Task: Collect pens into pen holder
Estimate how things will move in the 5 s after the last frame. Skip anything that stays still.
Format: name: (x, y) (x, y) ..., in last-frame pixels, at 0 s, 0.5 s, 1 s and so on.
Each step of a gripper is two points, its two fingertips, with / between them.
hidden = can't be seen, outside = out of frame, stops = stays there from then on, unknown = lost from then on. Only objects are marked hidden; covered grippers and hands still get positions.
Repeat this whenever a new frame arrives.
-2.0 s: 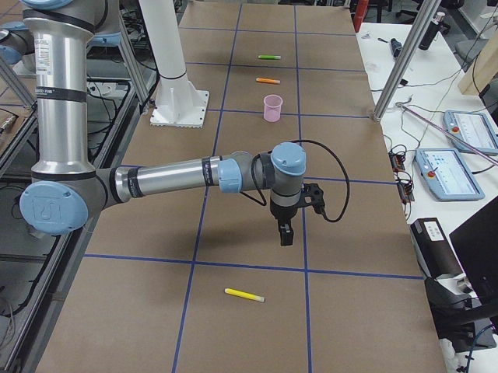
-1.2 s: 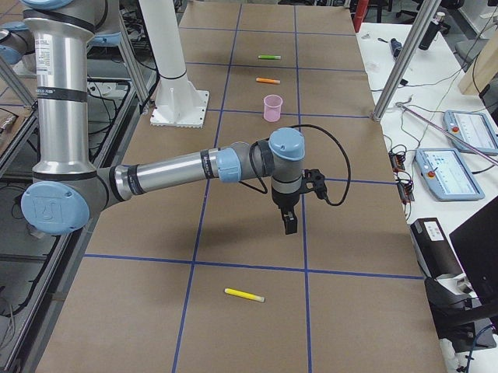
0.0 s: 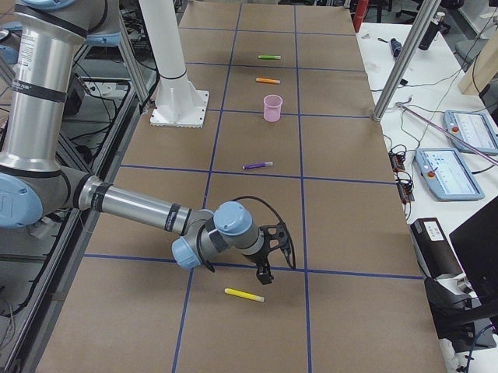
yellow pen: (244, 295) (244, 295) (244, 295) (244, 295) (244, 295) (244, 295) (246, 293) (251, 276) (268, 208) (284, 140) (292, 99)
robot's right gripper: (266, 257)/(267, 284) (264, 271)/(262, 299) (266, 276)/(264, 302) (262, 282)/(259, 305) (256, 290)/(253, 306) (255, 288)/(253, 303) (254, 293)/(253, 299) (269, 271)/(269, 276) (305, 181)/(307, 185) (308, 116)/(309, 120) (289, 91)/(290, 94)

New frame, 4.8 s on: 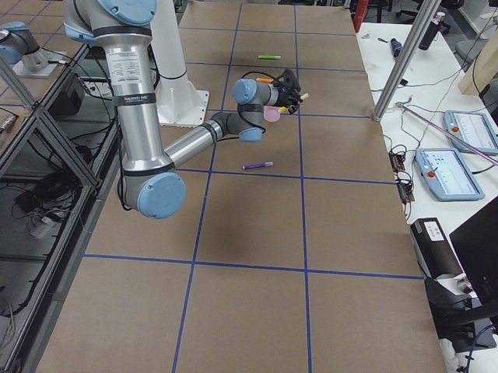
yellow pen: (293, 103) (289, 95) (285, 88) (280, 98) (274, 107) (274, 108) hidden hidden hidden hidden hidden
robot's left gripper: outside outside outside outside outside outside (288, 5)/(285, 11) (282, 27)/(280, 34) (278, 45)/(276, 53) (278, 52)/(276, 58) (277, 55)/(276, 59)
robot's right gripper: (299, 98)/(301, 101) (285, 87)/(286, 90) (289, 84)/(290, 86) (283, 88)/(284, 90) (277, 83)/(280, 93) (286, 74)/(291, 88) (300, 87)/(304, 102) (313, 105)/(320, 122) (315, 124)/(323, 143) stops

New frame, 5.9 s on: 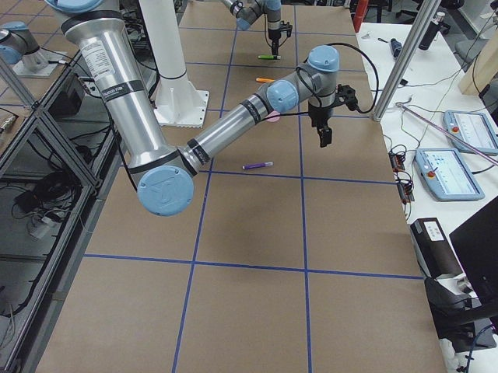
green pen: (269, 57) (270, 56) (270, 56) (272, 55) (285, 56) hidden hidden hidden hidden hidden hidden
robot's left gripper: (275, 56)/(274, 60) (275, 56)/(274, 60) (275, 57)/(275, 59) (278, 56)/(277, 57) (296, 55)/(295, 56) (295, 58)/(294, 59) (283, 71)/(281, 72) (282, 84)/(280, 85) (283, 91)/(281, 92) (284, 87)/(274, 91) (282, 77)/(270, 82)

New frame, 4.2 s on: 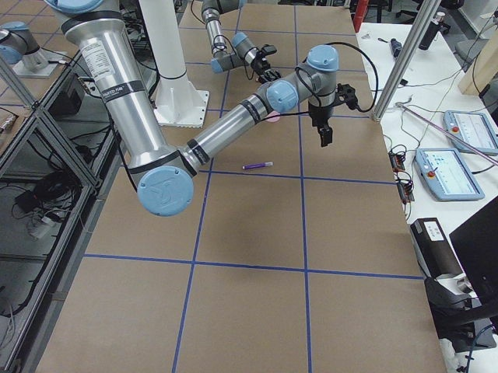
robot's left gripper: (284, 90)/(278, 92) (283, 84)/(271, 88) (286, 71)/(274, 77) (286, 52)/(278, 60) (281, 46)/(275, 55) stops
robot's right gripper: (315, 127)/(324, 145) (315, 127)/(324, 145) (313, 122)/(320, 140) (301, 119)/(303, 135) (277, 136)/(280, 152) (262, 150)/(265, 164) (260, 156)/(262, 165) (261, 158)/(263, 165) (262, 160)/(264, 166) stops

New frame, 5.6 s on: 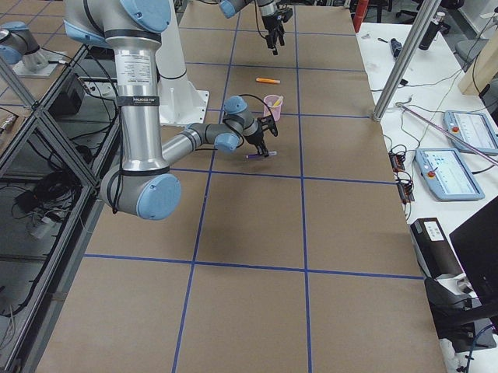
purple pen: (261, 155) (274, 122) (286, 92) (285, 91) (283, 93) (278, 100) (274, 106) stops
robot's left gripper: (282, 47)/(275, 55) (282, 47)/(275, 55) (282, 47)/(275, 56) (281, 48)/(275, 56) (282, 48)/(275, 57) (282, 48)/(275, 57) (282, 48)/(275, 57) (282, 51)/(276, 60) (278, 60)/(274, 70) (278, 69)/(276, 80) (273, 74)/(271, 84)
robot's right gripper: (266, 153)/(267, 156) (286, 114)/(286, 117) (290, 90)/(291, 93) (293, 88)/(293, 91) (286, 89)/(286, 92) (282, 91)/(282, 94) (280, 83)/(281, 95) (290, 82)/(291, 98) (301, 95)/(301, 109) (305, 102)/(307, 117) (306, 104)/(307, 119)

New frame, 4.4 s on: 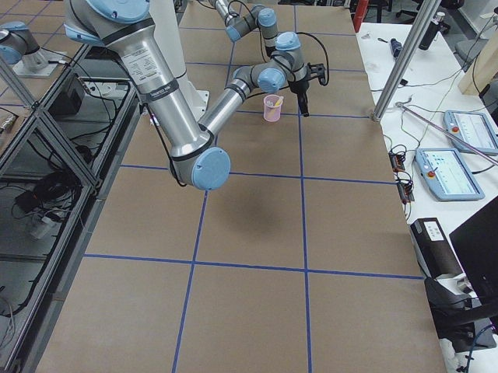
robot's left gripper: (278, 67)/(276, 78) (275, 73)/(272, 83) (272, 77)/(269, 84) (271, 79)/(270, 85) (271, 80)/(270, 85) (271, 80)/(270, 85) (271, 81)/(270, 84) (275, 78)/(274, 80) (281, 72)/(279, 72) (283, 77)/(281, 77) (283, 84)/(280, 85)

